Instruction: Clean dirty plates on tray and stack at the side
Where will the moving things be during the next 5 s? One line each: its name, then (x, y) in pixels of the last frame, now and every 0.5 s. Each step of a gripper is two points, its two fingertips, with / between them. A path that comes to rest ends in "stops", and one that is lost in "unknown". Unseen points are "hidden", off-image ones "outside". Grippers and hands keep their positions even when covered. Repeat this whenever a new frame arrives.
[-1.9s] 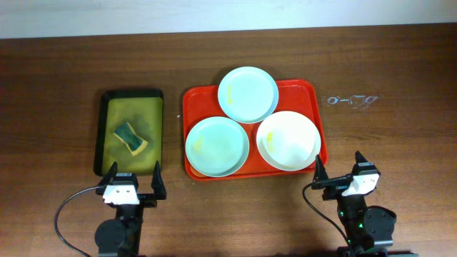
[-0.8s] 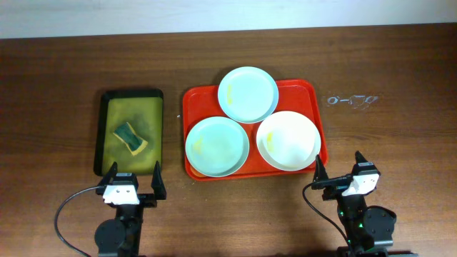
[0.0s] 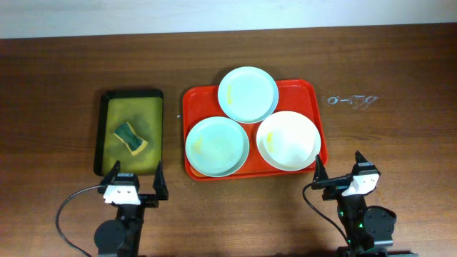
green and yellow sponge: (131, 138) (131, 138) (131, 138) (131, 139) (130, 140) (129, 142) (127, 144) (109, 113) (108, 104) (113, 102) (128, 113)
robot's left gripper: (118, 162)/(156, 161) (103, 148)/(147, 150) (101, 137)/(138, 127) (103, 153)/(132, 132) (110, 149)/(136, 130) (125, 145)/(126, 145) (123, 149)/(125, 147) (113, 120)/(113, 120) (119, 128)/(119, 128) (112, 105)/(112, 105) (136, 133)/(136, 133)

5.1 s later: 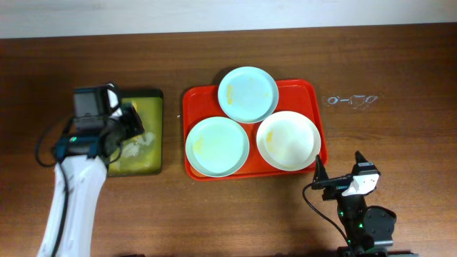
green and yellow sponge: (131, 116) (196, 120) (214, 141) stops
robot's left gripper: (132, 120)/(132, 120) (192, 116)/(192, 116) (217, 137)/(217, 137) (204, 138)/(222, 138) (116, 126)/(152, 112) (100, 136)/(135, 118) stops
robot's right gripper: (318, 155)/(355, 152) (318, 155)/(355, 152) (318, 155)/(355, 152) (318, 155)/(355, 152) (319, 155)/(357, 152) (311, 163)/(355, 143) (294, 136)/(329, 107) (274, 114)/(297, 108) (236, 118)/(261, 114) (228, 126)/(244, 123) (238, 133)/(251, 130)

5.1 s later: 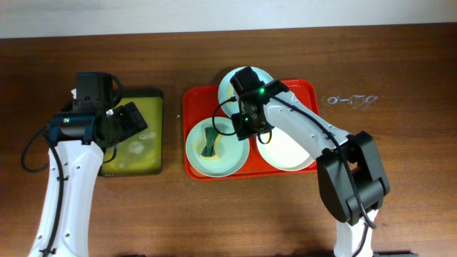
robot's left gripper: (100, 137)/(135, 120) (104, 137)/(139, 120) (124, 134)/(143, 124) (182, 135)/(200, 133) (196, 141)/(212, 140) (204, 142)/(216, 142) (209, 144)/(212, 144) (210, 145)/(210, 145) (214, 139)/(214, 139) (193, 141)/(193, 141) (218, 143)/(218, 143)
robot's right gripper: (238, 134)/(251, 131) (242, 139)/(252, 136) (246, 139)/(254, 136) (246, 139)/(248, 138) (244, 143)/(249, 141) (246, 141)/(247, 141) stops

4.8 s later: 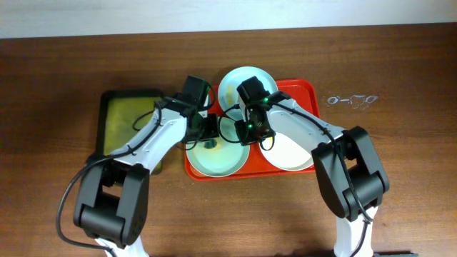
green and yellow sponge: (211, 136) (212, 143) (210, 137) hidden hidden (124, 134) (119, 138) stops
pale green plate: (218, 146) (217, 146) (217, 146) (220, 143) (227, 136) (225, 115) (223, 97) hidden (235, 99) (335, 79) (353, 92)
robot's left gripper: (212, 135)/(212, 135) (206, 144)/(206, 144) (208, 136)/(208, 136) (200, 146)/(200, 146) (172, 125)/(172, 125) (113, 127)/(113, 127) stops
robot's right gripper: (246, 139)/(247, 139) (246, 139)/(246, 139) (246, 139)/(246, 139) (246, 139)/(246, 139) (251, 131)/(252, 131) (242, 92)/(242, 92) (226, 84)/(226, 84) (239, 90)/(239, 90) (243, 87)/(243, 86) (379, 70)/(379, 70) (377, 101)/(389, 108)

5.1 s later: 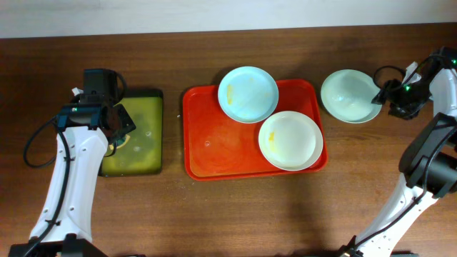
green and yellow sponge: (119, 138) (119, 138) (119, 138) (121, 137) (158, 123) (204, 119) (205, 120) (207, 120) (209, 125) (204, 122) (218, 120)
light blue plate: (248, 94) (248, 94) (246, 96) (240, 101) (223, 128) (221, 124) (221, 123) stops
robot's left gripper: (112, 129)/(112, 129) (112, 129)/(112, 129) (112, 129)/(112, 129) (113, 129)/(113, 129) (160, 117)/(160, 117) (209, 115)/(209, 115) (211, 122)/(211, 122) (198, 114)/(198, 114) (218, 124)/(218, 124) (197, 120)/(197, 120) (219, 117)/(219, 117)
robot's right gripper: (373, 102)/(389, 112) (319, 57)/(335, 58) (268, 96)/(280, 91) (266, 96)/(266, 96) (248, 117)/(248, 117) (246, 112)/(246, 112) stops

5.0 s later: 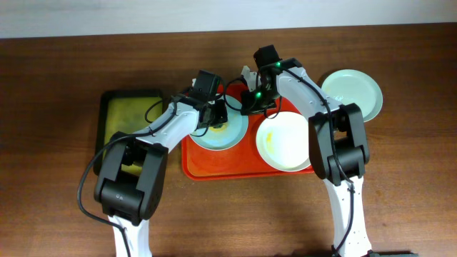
green and yellow sponge: (218, 120) (201, 124) hidden hidden (113, 141) stops
light blue plate: (218, 122) (216, 121) (218, 115) (223, 102) (228, 90) (220, 97) (239, 94) (338, 87) (349, 92) (345, 94) (345, 94)
robot's left gripper: (219, 117)/(219, 117) (189, 120)/(189, 120) (134, 112)/(134, 112) (108, 134)/(108, 134) stops
robot's right gripper: (243, 114)/(244, 114) (243, 113)/(243, 113) (244, 111)/(244, 111) (244, 86)/(245, 86) (232, 73)/(232, 73) (223, 84)/(223, 84) (266, 75)/(266, 75) (377, 86)/(377, 86) (371, 97)/(383, 102) (351, 77)/(371, 85) (296, 126)/(317, 118)

